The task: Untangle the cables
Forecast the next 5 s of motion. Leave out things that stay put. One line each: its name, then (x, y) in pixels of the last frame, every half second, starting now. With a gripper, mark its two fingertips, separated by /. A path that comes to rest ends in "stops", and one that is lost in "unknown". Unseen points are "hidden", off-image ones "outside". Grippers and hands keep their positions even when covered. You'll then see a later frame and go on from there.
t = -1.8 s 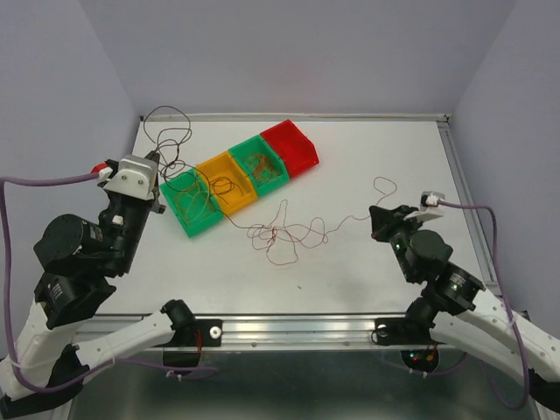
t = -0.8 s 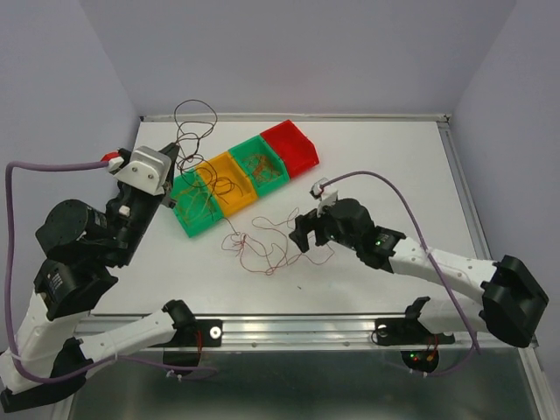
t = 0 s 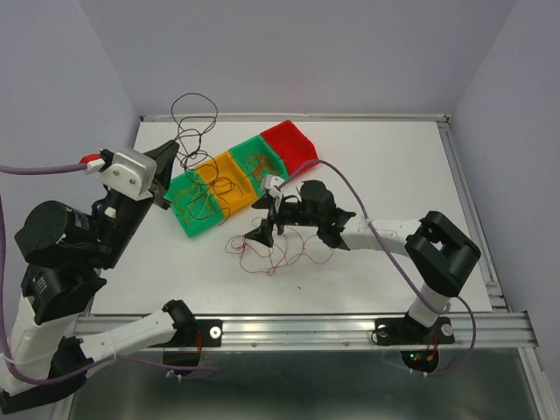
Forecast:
dark brown cable: (195, 147) (219, 154) (230, 161) (225, 169) (227, 180) (228, 185) stops
robot's left gripper: (184, 140)/(184, 140) (224, 142)/(224, 142) (217, 127)/(217, 127) (220, 141)/(220, 141) (225, 168)/(225, 168) (230, 181)/(230, 181) (221, 171)/(228, 179) (214, 162)/(226, 175) (220, 194)/(230, 209) (228, 215)/(236, 231) (230, 227)/(236, 243)
robot's right gripper: (244, 236)/(250, 209) (275, 220)/(295, 200) (302, 208)/(327, 193) (303, 212)/(328, 197) (305, 214)/(329, 200) (305, 215)/(329, 201) (297, 229)/(321, 215) (277, 240)/(297, 226) (269, 255)/(286, 241) (271, 221)/(291, 211) (281, 210)/(281, 210)

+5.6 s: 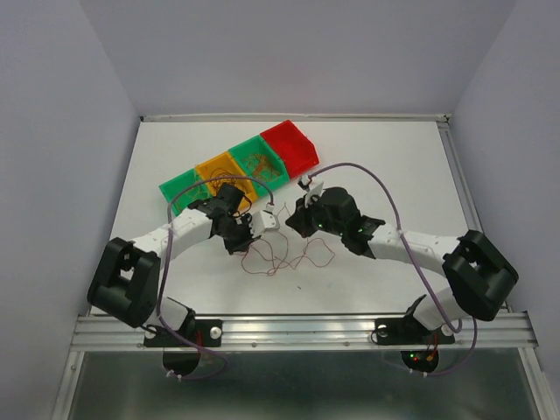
thin red cable: (278, 247) (282, 249) (282, 248) (282, 243) (287, 239) (305, 215) (305, 143) (295, 86) (293, 84) (292, 110) (293, 142)
robot's left gripper: (246, 249)/(246, 249) (256, 236)/(256, 236) (262, 230)/(262, 230) (263, 229)/(263, 229) (264, 224)/(264, 225) (247, 197)/(258, 213) (245, 196)/(257, 212) stops
robot's right gripper: (285, 222)/(285, 222) (276, 247)/(276, 247) (266, 245)/(276, 236) (257, 234)/(270, 225) (263, 225)/(263, 225) (288, 197)/(288, 197) (286, 111)/(286, 111) (285, 61)/(285, 61) (283, 69)/(283, 69) (282, 109)/(282, 109) (292, 133)/(292, 133)

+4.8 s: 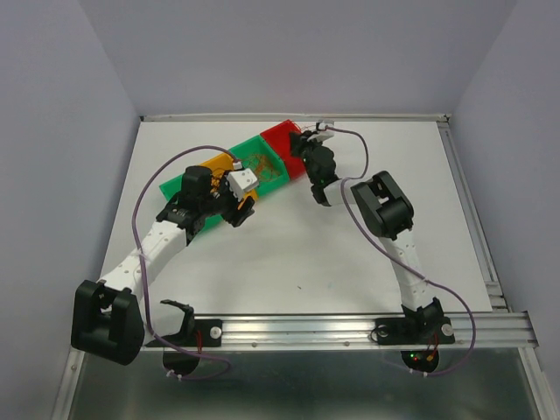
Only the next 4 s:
robot's left gripper: (242, 195)/(254, 211) (242, 196)/(254, 212) (243, 197)/(254, 213) (243, 197)/(254, 214) (243, 198)/(254, 214) (243, 198)/(254, 215) (237, 195)/(250, 213) (198, 177)/(226, 193) (205, 182)/(232, 199)
robot's right gripper: (291, 131)/(291, 131) (285, 132)/(285, 132) (284, 149)/(284, 149) (285, 145)/(289, 145) (283, 130)/(291, 130) (281, 108)/(303, 108) (301, 151)/(328, 147) (349, 210)/(374, 208) (358, 214)/(381, 214)

